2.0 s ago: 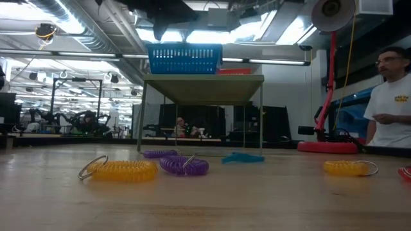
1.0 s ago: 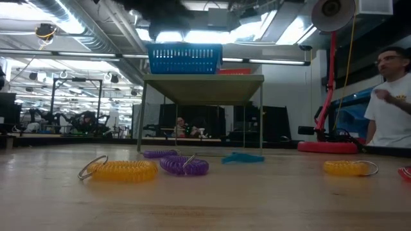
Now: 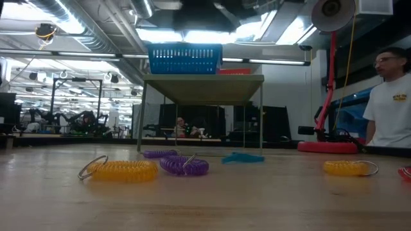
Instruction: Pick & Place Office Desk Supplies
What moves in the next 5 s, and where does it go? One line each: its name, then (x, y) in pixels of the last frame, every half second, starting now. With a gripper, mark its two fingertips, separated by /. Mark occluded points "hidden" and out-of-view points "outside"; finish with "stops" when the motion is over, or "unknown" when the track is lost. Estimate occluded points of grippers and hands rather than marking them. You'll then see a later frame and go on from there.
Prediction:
left gripper: (223, 28)/(240, 24) (221, 76)/(243, 71) (218, 124)/(246, 117) (228, 155)/(247, 145) (226, 160)/(248, 154) (229, 162)/(244, 156) (232, 163)/(238, 157) (251, 160)/(257, 158) (245, 30)/(250, 28) outside outside

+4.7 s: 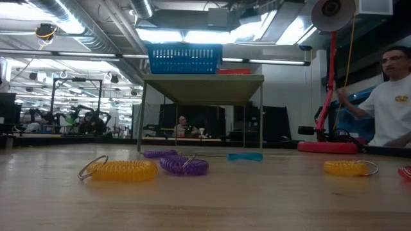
left gripper: outside outside (195, 45)/(201, 40) outside outside outside outside (147, 64)/(155, 42) (218, 111)/(235, 104) (252, 128)/(267, 130) (258, 127)/(268, 132)

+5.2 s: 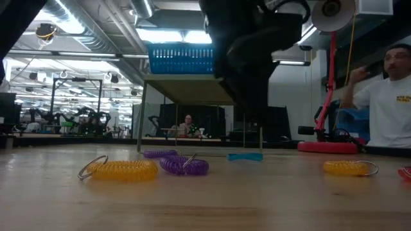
blue plastic clip: (245, 157) (245, 157) (245, 157) (242, 157) (276, 127) hidden hidden hidden hidden (184, 35) hidden
left gripper: (256, 123)/(264, 127) (244, 144)/(250, 151) (243, 157)/(246, 164) (243, 159)/(246, 164) (286, 117)/(290, 118) outside outside outside outside (191, 27)/(195, 24) (191, 32)/(197, 29)

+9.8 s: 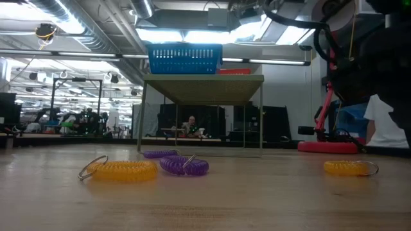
red coil keychain: hidden hidden (408, 171) (409, 171) (409, 171) (407, 170) (333, 96) (256, 30) (224, 13) (225, 37) (230, 67)
yellow coil keychain: (349, 168) (349, 168) (349, 168) (349, 168) (349, 168) (349, 168) (337, 168) (331, 167) stops
right gripper: outside outside (397, 150)/(410, 157) outside outside outside (294, 41)/(298, 44) outside (218, 5)/(220, 6) (222, 28)/(225, 29) (229, 59)/(231, 61)

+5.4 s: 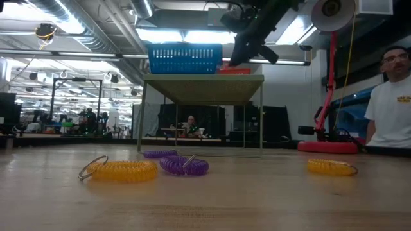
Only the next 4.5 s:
yellow coil keychain: (331, 167) (331, 167) (331, 167) (331, 167) (329, 167) (318, 167) (311, 169) (317, 170) (319, 153) (317, 124)
right gripper: (229, 65)/(231, 66) (218, 40)/(225, 55) (239, 18)/(265, 35) (288, 78)/(316, 92) (329, 133)/(357, 144) (328, 159)/(356, 169) (310, 146)/(340, 159) (320, 159)/(344, 170) (321, 147)/(338, 153) (316, 118)/(327, 118)

